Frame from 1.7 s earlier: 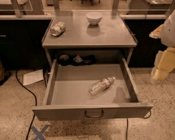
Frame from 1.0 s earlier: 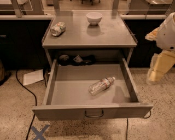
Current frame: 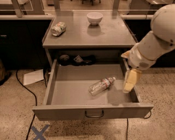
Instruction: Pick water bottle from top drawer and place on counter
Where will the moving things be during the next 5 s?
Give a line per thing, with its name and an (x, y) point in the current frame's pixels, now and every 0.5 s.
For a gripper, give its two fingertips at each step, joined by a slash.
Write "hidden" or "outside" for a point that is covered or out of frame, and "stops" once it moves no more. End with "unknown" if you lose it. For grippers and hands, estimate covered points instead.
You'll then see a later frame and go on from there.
robot gripper with yellow fingers: (122, 56)/(126, 92) (117, 58)/(120, 92) (112, 60)/(115, 93) (107, 61)/(109, 93) (100, 66)/(102, 96) (97, 71)/(98, 99) (96, 73)/(97, 101) (96, 75)/(97, 100) (95, 79)/(96, 97) (95, 82)/(95, 94) (95, 81)/(95, 91)

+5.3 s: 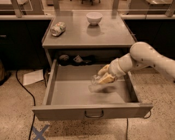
clear plastic water bottle: (105, 79) (107, 63) (106, 46) (106, 43) (106, 38) (106, 36) (107, 40) (106, 40) (106, 39) (105, 38) (104, 37)
robot gripper with yellow fingers: (98, 74)/(99, 83) (101, 57)/(102, 66) (100, 39)/(100, 49) (100, 36)/(102, 45) (99, 31)/(101, 41) (98, 31)/(100, 40) (98, 35)/(100, 44) (98, 35)/(100, 44) (98, 34)/(99, 43) (97, 33)/(98, 41) (96, 32)/(97, 40)

